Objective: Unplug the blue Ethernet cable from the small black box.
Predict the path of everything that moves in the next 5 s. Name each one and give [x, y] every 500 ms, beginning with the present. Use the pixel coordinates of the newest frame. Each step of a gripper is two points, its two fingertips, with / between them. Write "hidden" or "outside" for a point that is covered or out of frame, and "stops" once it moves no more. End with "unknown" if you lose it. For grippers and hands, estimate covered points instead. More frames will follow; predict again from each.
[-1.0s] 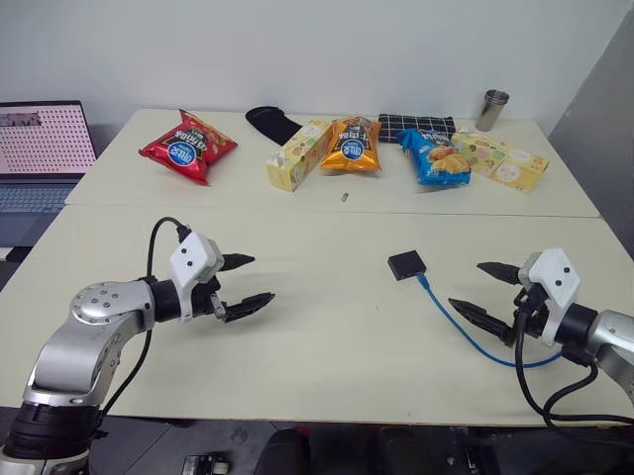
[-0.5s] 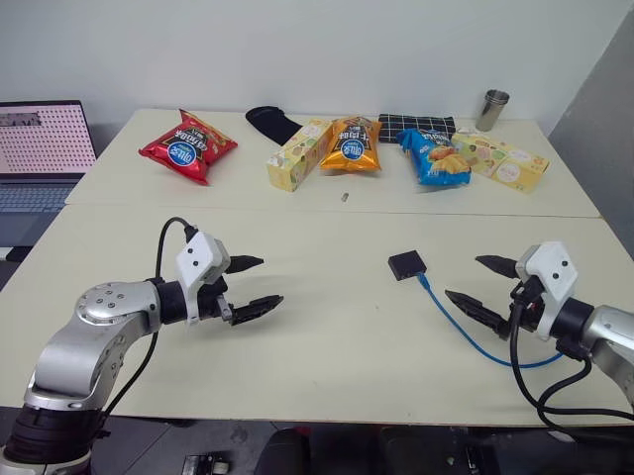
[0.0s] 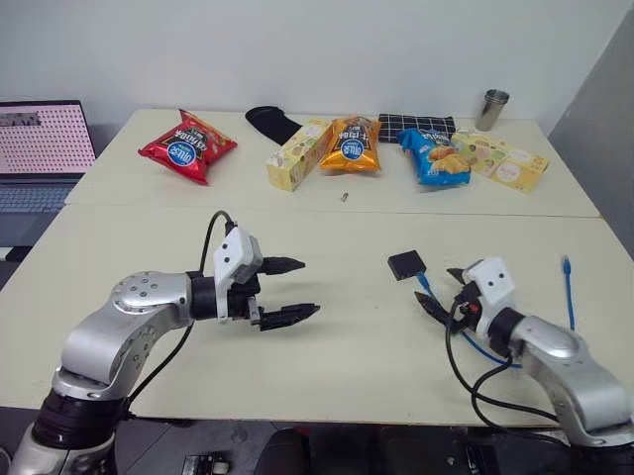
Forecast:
small black box: [407, 265] [407, 265] [382, 270] [349, 275] [341, 282] [334, 288] [328, 292] [333, 299] [332, 306] [331, 313] [322, 313]
blue Ethernet cable: [505, 322] [505, 322] [496, 308] [480, 286] [473, 283] [468, 281] [464, 290] [468, 292] [468, 297] [468, 302] [472, 297]
left gripper: [305, 264]/[320, 307] [310, 264]/[324, 307] [310, 270]/[325, 306] [319, 276]/[331, 302] [330, 278]/[338, 298] [339, 281]/[343, 297] [334, 285]/[336, 301] [338, 291]/[338, 310] [337, 298]/[337, 317] [336, 305]/[336, 323] [327, 306]/[327, 323]
right gripper: [446, 269]/[414, 292] [429, 279]/[409, 289] [407, 273]/[403, 278] [378, 261]/[377, 269] [368, 263]/[368, 273] [361, 266]/[363, 277] [369, 274]/[365, 314] [364, 277]/[355, 305] [359, 288]/[353, 309] [355, 300]/[351, 314] [367, 288]/[364, 297]

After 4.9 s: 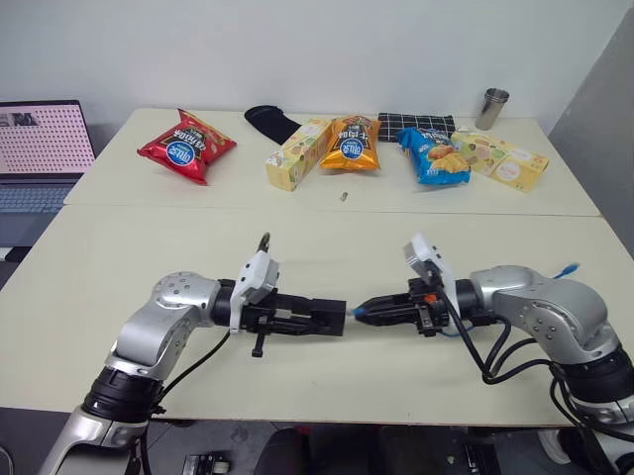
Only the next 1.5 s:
small black box: [328, 318] [300, 297] [295, 274] [289, 252]
blue Ethernet cable: [468, 305] [490, 264] [486, 264] [481, 263]
left gripper: [332, 310]/[332, 328] [306, 291]/[309, 304] [295, 274]/[305, 289] [284, 257]/[301, 273]
right gripper: [358, 307]/[355, 318] [404, 212]/[399, 217] [392, 226]/[384, 243] [381, 241]/[369, 269]

